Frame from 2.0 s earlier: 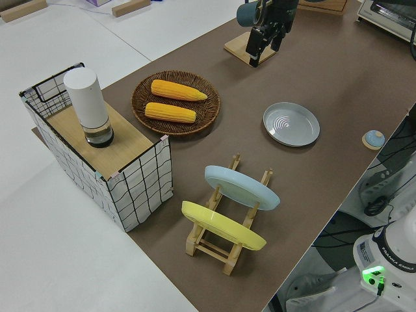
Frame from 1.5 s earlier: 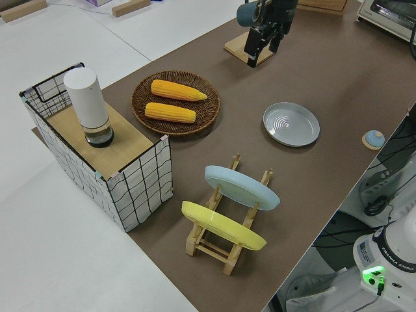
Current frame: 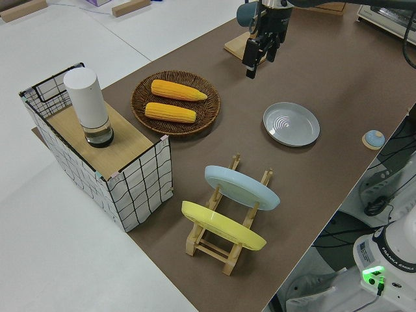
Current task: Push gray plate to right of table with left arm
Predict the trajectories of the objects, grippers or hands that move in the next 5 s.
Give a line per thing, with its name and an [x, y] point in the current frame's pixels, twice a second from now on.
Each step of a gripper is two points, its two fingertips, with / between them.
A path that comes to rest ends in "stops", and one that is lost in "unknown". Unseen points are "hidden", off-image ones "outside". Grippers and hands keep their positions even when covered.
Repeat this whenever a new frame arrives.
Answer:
black robot gripper: [250, 77]/[270, 61] [251, 82]/[270, 64] [253, 100]/[271, 83] [254, 120]/[272, 102] [257, 133]/[274, 115] [261, 140]/[278, 122] [265, 147]/[282, 128] [267, 150]/[283, 131] [268, 150]/[283, 132] [270, 146]/[281, 134] [273, 142]/[277, 137]

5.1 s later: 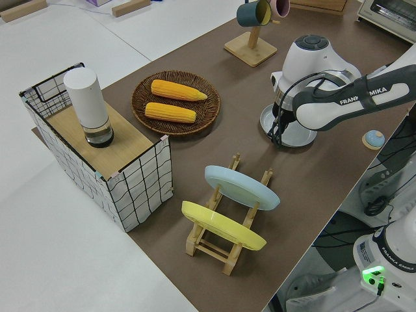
gray plate: [289, 125] [292, 119] [299, 112] [306, 105] [316, 95] [327, 84] [334, 72] [341, 63] [348, 58] [351, 56] [352, 54]
black robot gripper: [274, 141]/[277, 137] [280, 136]/[283, 132] [288, 129]/[291, 126] [297, 123]/[299, 120] [309, 112]/[312, 109] [323, 101]/[325, 98] [332, 89]/[334, 86] [340, 80]/[342, 77] [347, 74]/[349, 72] [349, 72]/[352, 69] [349, 70]/[355, 67]

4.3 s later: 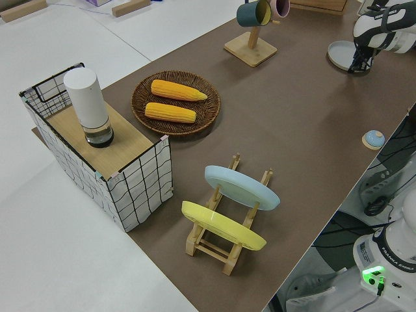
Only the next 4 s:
black robot gripper: [350, 72]/[352, 70] [349, 71]/[354, 67] [348, 69]/[356, 65] [343, 63]/[353, 58] [329, 47]/[339, 40] [309, 41]/[321, 32] [287, 38]/[300, 27] [266, 37]/[281, 25] [257, 70]/[277, 55]

